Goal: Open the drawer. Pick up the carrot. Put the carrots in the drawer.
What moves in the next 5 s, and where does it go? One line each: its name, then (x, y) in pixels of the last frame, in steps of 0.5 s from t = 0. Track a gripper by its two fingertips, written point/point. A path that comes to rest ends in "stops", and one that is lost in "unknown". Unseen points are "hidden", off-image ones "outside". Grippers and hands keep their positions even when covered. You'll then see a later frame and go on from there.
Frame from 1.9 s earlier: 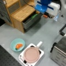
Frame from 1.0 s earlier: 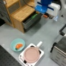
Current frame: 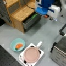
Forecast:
gripper: (42, 15)/(50, 19) (43, 14)/(50, 18) (42, 13)/(50, 17) (38, 13)/(45, 16) (35, 14)/(42, 17) (34, 16)/(41, 19) (34, 16)/(40, 20) (34, 18)/(40, 21) (33, 19)/(40, 22) (34, 20)/(40, 23) (35, 21)/(42, 25)

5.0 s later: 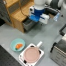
gray fabric drawer: (33, 20) (35, 21) (35, 21) stops
gripper: (35, 21)/(42, 25) (37, 23)/(44, 27) (39, 24)/(46, 28) (39, 24)/(46, 28) (40, 24)/(47, 28) (39, 24)/(46, 28) (37, 22)/(43, 27) (35, 22)/(41, 27) (31, 23)/(37, 28) (28, 25)/(35, 29) (26, 26)/(32, 31)

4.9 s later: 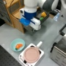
gripper: (26, 26)/(33, 30) (23, 28)/(30, 33) (19, 33)/(26, 39) (19, 36)/(25, 41) (20, 37)/(25, 42) (18, 37)/(23, 42) (15, 38)/(21, 43) (14, 39)/(20, 44) (15, 40)/(20, 45) (15, 41)/(21, 46) (16, 41)/(21, 46)

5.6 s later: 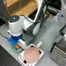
orange toy carrot: (19, 46) (19, 46) (19, 47) (19, 47) (19, 47) (19, 47) (19, 48) (19, 48) (19, 48) (19, 48) (18, 47)
gripper: (16, 42)/(21, 47) (16, 43)/(21, 48) (15, 43)/(21, 48) (15, 43)/(21, 48) (15, 43)/(21, 48) (17, 44)/(22, 48) (19, 46)/(21, 49) (19, 46)/(21, 49) (18, 46)/(21, 48) (18, 46)/(20, 48) (18, 45)/(20, 47)

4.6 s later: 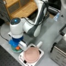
orange toy carrot: (18, 48) (18, 46) (18, 45) (18, 44) (19, 43) (19, 41) (20, 38) (22, 34) (24, 29) (26, 28) (29, 25)
gripper: (18, 46)/(20, 48) (18, 45)/(20, 47) (17, 43)/(20, 46) (18, 42)/(20, 44) (18, 41)/(21, 43) (19, 39)/(22, 41) (20, 37)/(23, 39) (22, 32)/(25, 34) (24, 28)/(27, 30) (26, 26)/(29, 28) (28, 24)/(31, 26)

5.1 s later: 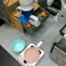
orange toy carrot: (29, 25) (33, 22) (34, 21) (32, 19) (32, 19) (32, 19) (30, 19) (30, 20) (32, 20) (33, 21) (34, 21)
gripper: (29, 23)/(32, 25) (32, 21)/(35, 23) (33, 20)/(36, 22) (30, 18)/(34, 19) (30, 18)/(34, 19) (30, 18)/(33, 19) (28, 19)/(32, 19) (28, 19)/(32, 19) (30, 22)/(33, 21) (32, 24)/(34, 22) (32, 22)/(34, 20)

